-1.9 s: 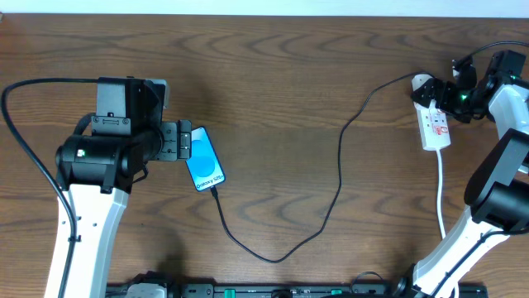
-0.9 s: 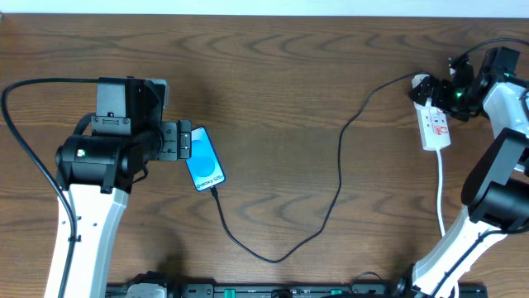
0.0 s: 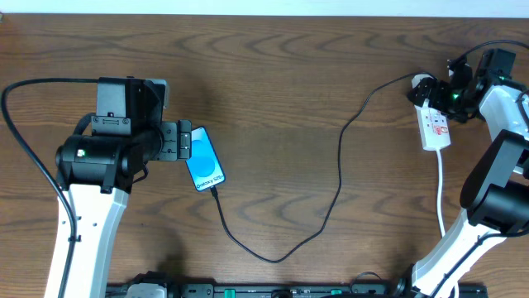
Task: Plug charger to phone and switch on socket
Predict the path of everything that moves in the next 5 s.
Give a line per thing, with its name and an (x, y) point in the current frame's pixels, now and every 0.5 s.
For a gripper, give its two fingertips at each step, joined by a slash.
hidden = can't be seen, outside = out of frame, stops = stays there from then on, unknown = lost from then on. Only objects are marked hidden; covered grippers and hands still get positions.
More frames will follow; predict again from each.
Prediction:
robot's right gripper: (406, 96)/(435, 108) (406, 95)/(435, 108) (416, 101)/(442, 119) (435, 93)/(462, 114) (459, 78)/(493, 99) (474, 68)/(511, 92) (459, 57)/(501, 76) (454, 81)/(500, 98) (453, 105)/(501, 123) stops

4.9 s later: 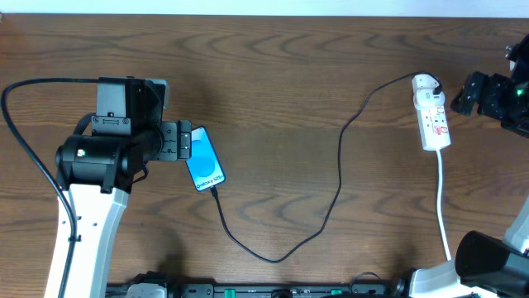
robot's left gripper: (145, 128)/(189, 132) (145, 128)/(189, 132) (145, 128)/(189, 132) (142, 128)/(187, 132) (129, 131)/(178, 136) (127, 150)/(177, 155) (132, 145)/(180, 150) (136, 150)/(183, 155) (137, 151)/(183, 156) (131, 155)/(178, 159) (132, 157)/(178, 160)

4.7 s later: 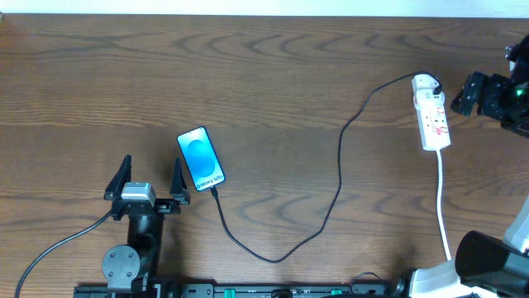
robot's left gripper: (131, 157)/(177, 160) (133, 158)/(179, 161) (138, 169)/(180, 170) stops
robot's right gripper: (455, 106)/(504, 124) (455, 106)/(504, 124) (455, 106)/(503, 124) (455, 106)/(503, 124) (455, 106)/(503, 124) (455, 106)/(503, 124) (455, 106)/(503, 124) (455, 106)/(503, 124) (457, 101)/(506, 119) (462, 77)/(512, 94) (456, 61)/(511, 71)

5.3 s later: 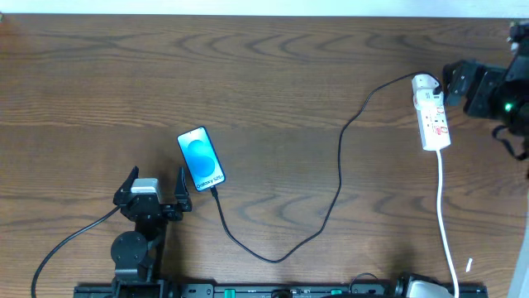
robot's right gripper: (447, 71)/(500, 80) (424, 106)/(473, 113) (411, 136)/(455, 142) (398, 154)/(437, 159) (386, 168)/(425, 171) (386, 168)/(430, 169) (379, 171)/(426, 167) stops

